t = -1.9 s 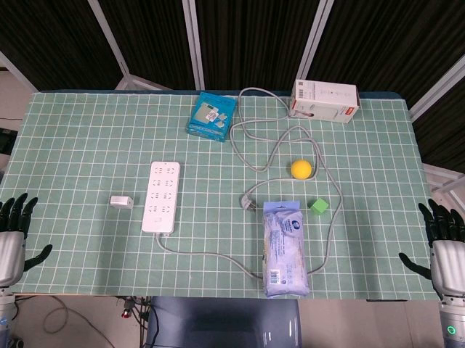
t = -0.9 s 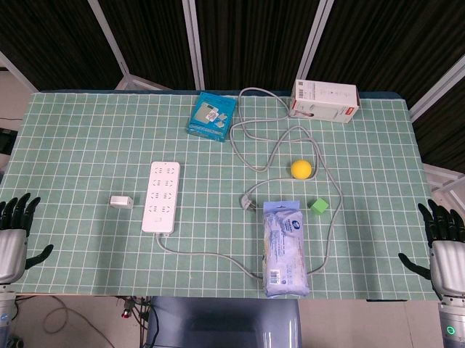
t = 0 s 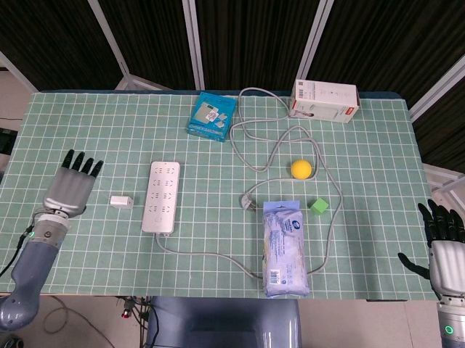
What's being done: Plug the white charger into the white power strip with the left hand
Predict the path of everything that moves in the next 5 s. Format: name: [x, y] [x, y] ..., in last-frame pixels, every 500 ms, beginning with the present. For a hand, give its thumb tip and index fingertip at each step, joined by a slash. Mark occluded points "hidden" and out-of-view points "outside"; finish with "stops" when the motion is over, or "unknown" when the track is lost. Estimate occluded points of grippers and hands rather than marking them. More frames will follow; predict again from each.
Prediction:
left robot hand: [84, 208]/[102, 161] [110, 215]/[125, 177] [121, 214]/[133, 183] [126, 211]/[134, 189] [125, 208]/[133, 189] [126, 207]/[134, 189] [129, 206]/[136, 189] [131, 204]/[134, 189] [119, 204]/[118, 189] [124, 211]/[126, 198] [127, 211]/[129, 199]
right robot hand: [398, 253]/[418, 204] [401, 253]/[423, 203] [403, 252]/[426, 202] [404, 252]/[428, 202] [404, 252]/[429, 202] [404, 252]/[429, 203] [404, 252]/[429, 203] [404, 252]/[429, 203] [403, 252]/[428, 203] [403, 251]/[429, 202] [406, 250]/[434, 202]

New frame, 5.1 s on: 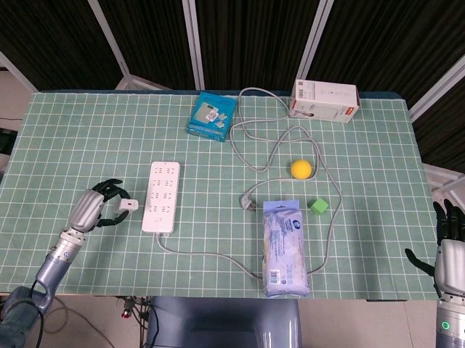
white charger: [127, 206] [126, 209] [123, 212] [121, 214] [116, 213] stops
left robot hand: [128, 211]/[129, 199] [128, 214]/[131, 202] [126, 217]/[129, 205] [122, 220]/[126, 207] [106, 217]/[116, 199] [108, 213]/[120, 190] [114, 217]/[128, 193] [97, 218]/[113, 189] [105, 223]/[122, 193] [110, 227]/[126, 199] [108, 224]/[124, 200]
right robot hand: [406, 249]/[434, 202] [407, 248]/[437, 202] [408, 246]/[439, 200] [407, 246]/[438, 199] [407, 246]/[438, 200] [410, 247]/[441, 200] [412, 246]/[445, 200] [411, 246]/[445, 200] stops

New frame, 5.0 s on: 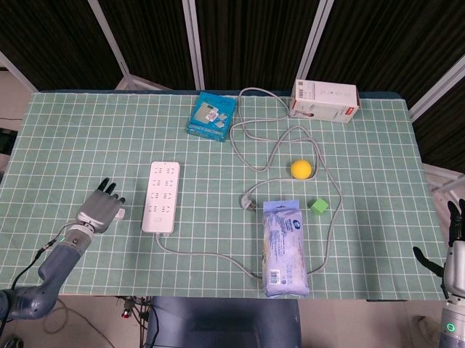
white charger: [116, 213] [116, 213] [116, 213] [116, 213] [116, 213] [121, 198] [132, 193] [142, 198] [148, 200] [152, 201] [154, 202]
left robot hand: [108, 224]/[124, 200] [110, 223]/[126, 200] [113, 221]/[129, 201] [113, 221]/[130, 202] [114, 220]/[131, 201] [122, 205]/[130, 188] [130, 200]/[135, 186] [141, 204]/[147, 190] [149, 206]/[155, 192] [155, 208]/[161, 194] [157, 210]/[163, 195]

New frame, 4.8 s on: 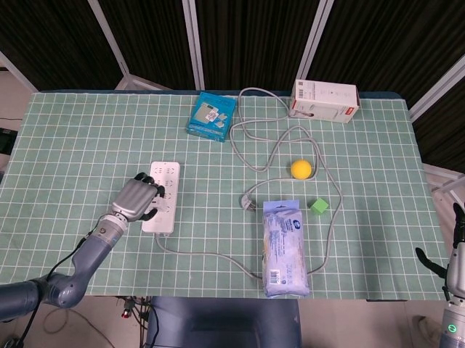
left robot hand: [156, 210]/[163, 195] [157, 210]/[164, 196] [158, 210]/[164, 196] [158, 211]/[164, 197] [158, 211]/[164, 198] [158, 212]/[164, 198] [155, 213]/[167, 191] [160, 208]/[175, 181] [163, 206]/[174, 192] [163, 212]/[170, 206] [163, 217]/[170, 211]

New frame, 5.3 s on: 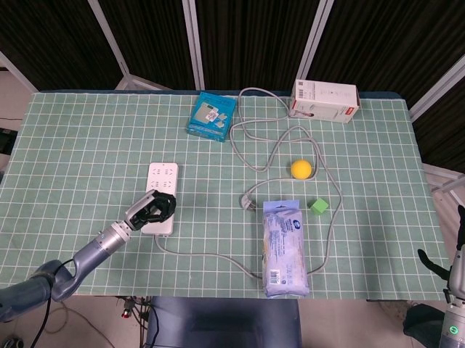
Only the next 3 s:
left robot hand: [163, 218]/[169, 213] [161, 220]/[167, 215] [160, 219]/[167, 213] [160, 219]/[166, 214] [159, 219]/[166, 214] [152, 203]/[160, 203] [110, 211]/[116, 191]
right robot hand: [418, 250]/[459, 205] [418, 249]/[459, 205] [419, 249]/[460, 205] [419, 249]/[460, 205] [420, 249]/[461, 204] [418, 249]/[458, 205] [412, 252]/[446, 206]

